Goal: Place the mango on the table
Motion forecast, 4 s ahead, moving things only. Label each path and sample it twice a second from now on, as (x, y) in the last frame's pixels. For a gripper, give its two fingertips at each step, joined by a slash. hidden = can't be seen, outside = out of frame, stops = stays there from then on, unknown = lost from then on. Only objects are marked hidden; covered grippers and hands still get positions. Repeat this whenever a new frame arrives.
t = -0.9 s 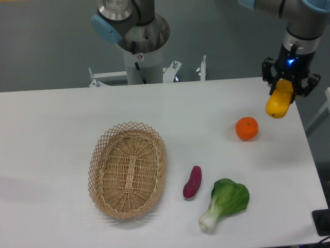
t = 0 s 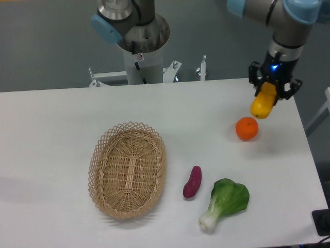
yellow mango: (264, 101) (239, 112) (215, 122) (195, 131) (194, 130) stops
black robot gripper: (256, 96)/(276, 102) (232, 106)/(250, 113) (208, 117)/(225, 123) (190, 125)/(206, 132) (191, 125)/(211, 134) (191, 125)/(215, 136) (201, 121)/(229, 134) (242, 104)/(274, 117) (265, 95)/(300, 108)

